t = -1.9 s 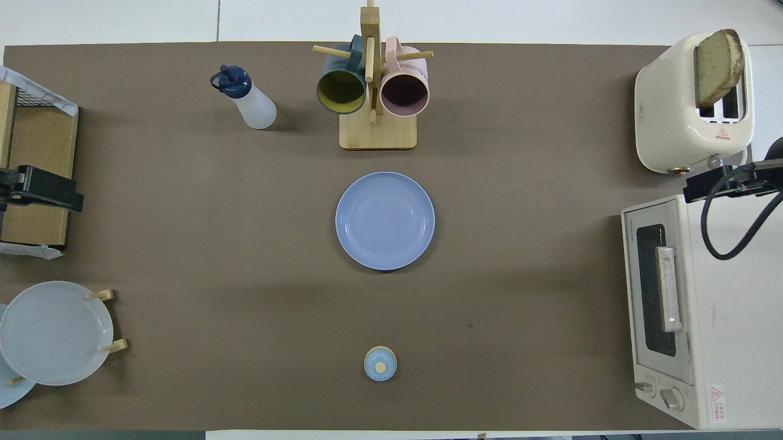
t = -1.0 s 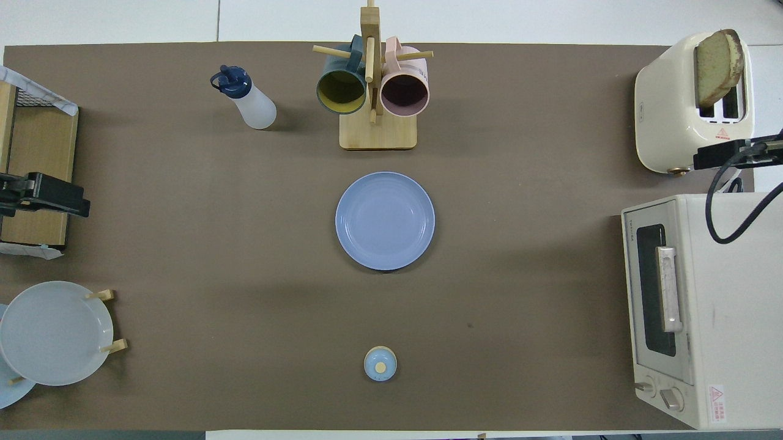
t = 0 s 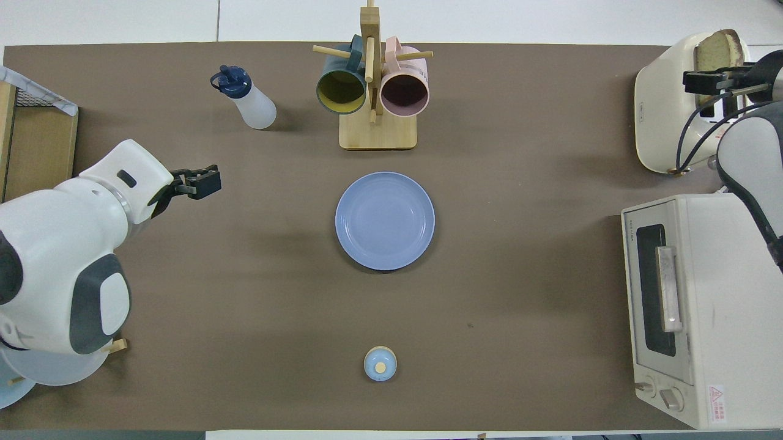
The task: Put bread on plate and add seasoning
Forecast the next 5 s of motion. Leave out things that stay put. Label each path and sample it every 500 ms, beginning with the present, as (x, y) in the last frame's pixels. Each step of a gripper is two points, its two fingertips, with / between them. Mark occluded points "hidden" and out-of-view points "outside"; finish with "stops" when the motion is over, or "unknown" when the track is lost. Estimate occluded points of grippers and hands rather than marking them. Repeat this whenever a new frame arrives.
slice of bread: (717, 71) (717, 71) (717, 71) (714, 70) (689, 67) (624, 91) (469, 178) (389, 221) (378, 228) (387, 221) (386, 220)
seasoning bottle with blue cap: (246, 99) (246, 99) (246, 99) (246, 99) (246, 99) (246, 99) (246, 99) (241, 97) (234, 94) (221, 81) (203, 75)
robot's left gripper: (211, 167)/(159, 165) (248, 153)/(202, 150) (262, 147)/(219, 144) (265, 125)/(221, 125) (270, 109)/(226, 110) (268, 92)/(224, 92) (266, 95)/(223, 95) (258, 92)/(234, 92) (253, 91)/(232, 91) (239, 80)/(217, 80) (221, 78)/(197, 75)
robot's right gripper: (744, 66)/(688, 75) (770, 62)/(711, 76) (766, 50)/(712, 65) (739, 54)/(721, 60) (749, 40)/(741, 44) (631, 64)/(626, 68) (462, 162)/(457, 164) (388, 208)/(383, 210) (382, 216)/(378, 217) (395, 205)/(390, 206) (391, 208)/(387, 209)

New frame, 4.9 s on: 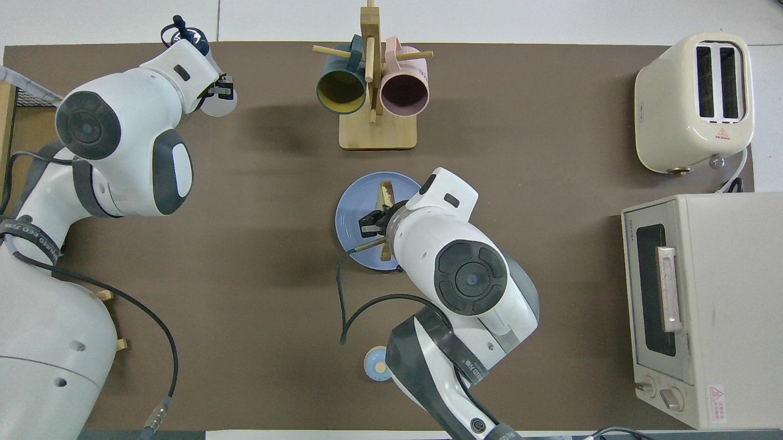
slice of bread: (387, 220) (384, 221) (390, 220) (402, 214) (405, 215) (405, 215) (405, 215) hidden (405, 215) stops
seasoning bottle with blue cap: (204, 72) (195, 99) (198, 167) (193, 214) (201, 244) (216, 266) (228, 270) (235, 272) stops
robot's left gripper: (221, 76)/(198, 73) (214, 113)/(190, 104) (216, 184)/(196, 166) (205, 233)/(193, 209) (202, 265)/(199, 237) (214, 285)/(213, 257) (219, 289)/(219, 260) (227, 291)/(227, 262) (235, 294)/(235, 265) stops
robot's right gripper: (391, 207)/(386, 208) (391, 210)/(387, 211) (405, 209)/(398, 211) (432, 201)/(388, 208) (437, 188)/(385, 195) (433, 193)/(375, 193) (440, 202)/(384, 187) (384, 231)/(326, 209) (325, 269)/(273, 257) (305, 274)/(263, 266) (293, 273)/(259, 266)

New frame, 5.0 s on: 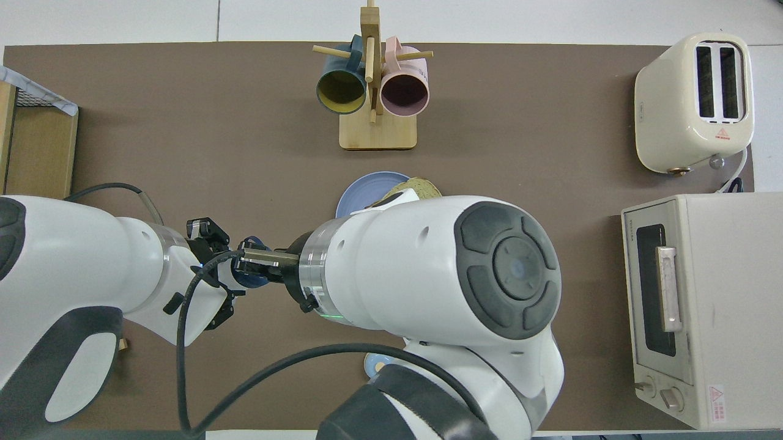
seasoning bottle with blue cap: (240, 270) (241, 270) (241, 269) (241, 269) (241, 268) (241, 265) (239, 262) (245, 266) (247, 266) (251, 260) (272, 244)
robot's left gripper: (238, 289)/(236, 261) (238, 289)/(236, 261) (238, 289)/(236, 261) (238, 289)/(236, 261) (239, 288)/(236, 259) (239, 285)/(236, 257) (239, 281)/(235, 253) (242, 286)/(239, 258) (243, 288)/(239, 259) (247, 283)/(242, 255) (262, 269)/(256, 243)
robot's right gripper: (293, 272)/(259, 266) (287, 269)/(256, 261) (280, 266)/(263, 261) (276, 264)/(268, 262) (275, 261)/(267, 259) (273, 258)/(266, 255) (271, 250)/(264, 246) (268, 226)/(262, 223) (321, 227)/(286, 208) (520, 186)/(461, 170) (656, 185)/(589, 185)

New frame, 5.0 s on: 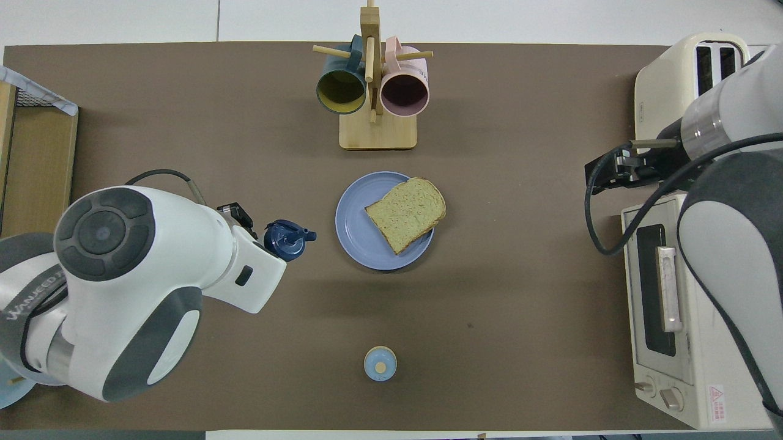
seasoning bottle with blue cap: (273, 243) (305, 227) hidden hidden (295, 235) (293, 223) (290, 216) (308, 224) (290, 203) (309, 215) (300, 205)
robot's left gripper: (263, 269)/(256, 243) (289, 250)/(282, 226) (274, 241)/(268, 218) (296, 243)/(293, 220) (285, 244)/(283, 221) (277, 230)/(276, 207) (272, 224)/(271, 201) (295, 231)/(297, 208) (265, 204)/(266, 181) (290, 216)/(293, 193) (283, 210)/(286, 187)
robot's right gripper: (657, 186)/(591, 185) (685, 202)/(620, 204) (706, 208)/(642, 209) (713, 206)/(648, 206) stops

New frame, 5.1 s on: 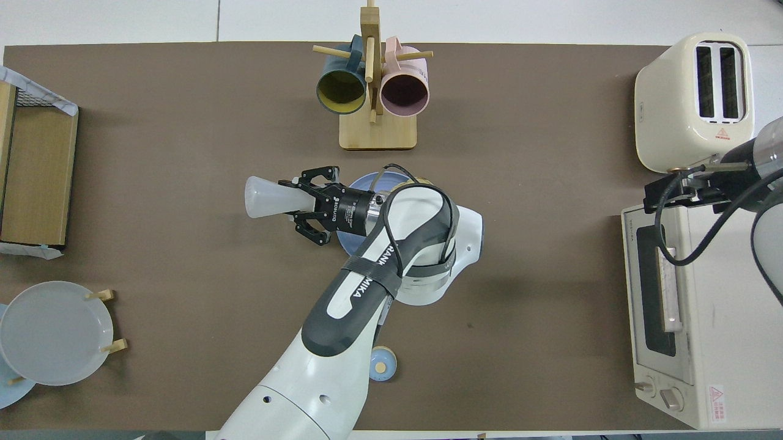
seasoning bottle with blue cap: (297, 203) (294, 194) hidden hidden (229, 100) (226, 98) (232, 103) (242, 110) stops
robot's left gripper: (277, 206)/(279, 183) (279, 203)/(277, 180) (260, 187)/(250, 163) (225, 154)/(204, 133) (240, 112)/(214, 103) (239, 97)/(214, 95) (252, 101)/(230, 99) (258, 108)/(237, 106) (253, 110)/(232, 107) (253, 112)/(235, 109) (264, 120)/(222, 114)

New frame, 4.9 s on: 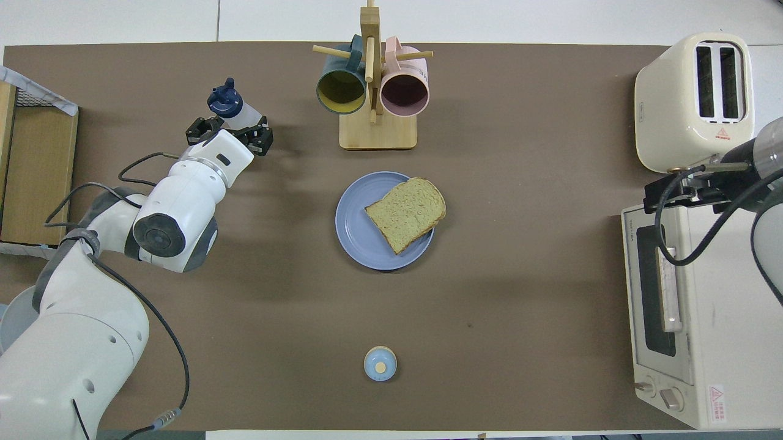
robot's left gripper: (262, 118)/(224, 113) (265, 129)/(222, 124) (273, 158)/(229, 152) (310, 183)/(265, 180) (298, 163)/(243, 166) (226, 160)/(162, 163) (132, 177)/(61, 177) (90, 190)/(15, 191) (116, 198)/(43, 197) (125, 199)/(53, 198) (95, 188)/(27, 195)

